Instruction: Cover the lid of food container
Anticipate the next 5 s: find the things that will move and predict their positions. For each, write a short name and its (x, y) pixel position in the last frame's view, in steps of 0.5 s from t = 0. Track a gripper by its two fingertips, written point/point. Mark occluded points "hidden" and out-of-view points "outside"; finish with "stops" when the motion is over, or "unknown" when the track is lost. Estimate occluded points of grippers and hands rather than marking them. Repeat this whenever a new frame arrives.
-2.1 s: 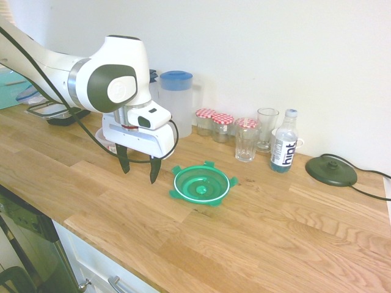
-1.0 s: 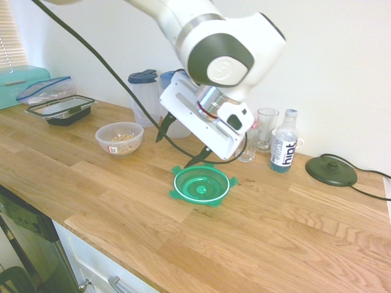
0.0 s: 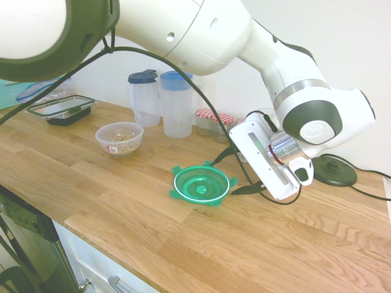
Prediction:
green plastic lid: (202, 184) (202, 184) (202, 184) (200, 183) (197, 182) (196, 180) (196, 163) (197, 133) (186, 118) (158, 105) (129, 101)
gripper: (233, 192)/(215, 167) (229, 197)/(212, 173) (222, 199)/(206, 175) (218, 197)/(205, 178) (213, 195)/(208, 186) (208, 195)/(207, 194) (223, 173)/(223, 173) (222, 121)/(222, 121) (201, 107)/(201, 107) (162, 89)/(162, 89) (126, 83)/(126, 83)

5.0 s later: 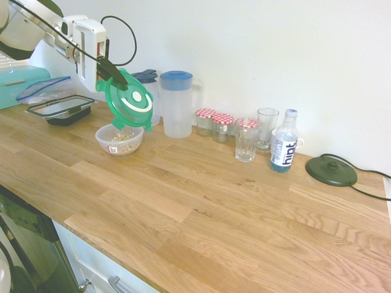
green plastic lid: (129, 101) (119, 105) (115, 112) (116, 118) (118, 119) (117, 116) (118, 118) (117, 119) (115, 123) (114, 128) (114, 131)
gripper: (126, 83)/(126, 83) (110, 87)/(110, 87) (109, 97)/(109, 97) (110, 106)/(110, 106) (111, 103)/(111, 103) (109, 99)/(109, 99) (112, 103)/(112, 103) (112, 104)/(112, 104) (104, 103)/(104, 112) (92, 105)/(91, 121) (77, 104)/(72, 121)

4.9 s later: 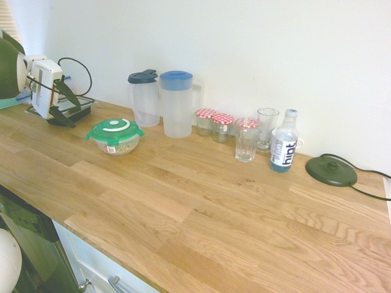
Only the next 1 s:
gripper: (78, 103)/(74, 122) (83, 103)/(70, 112) (104, 91)/(83, 89)

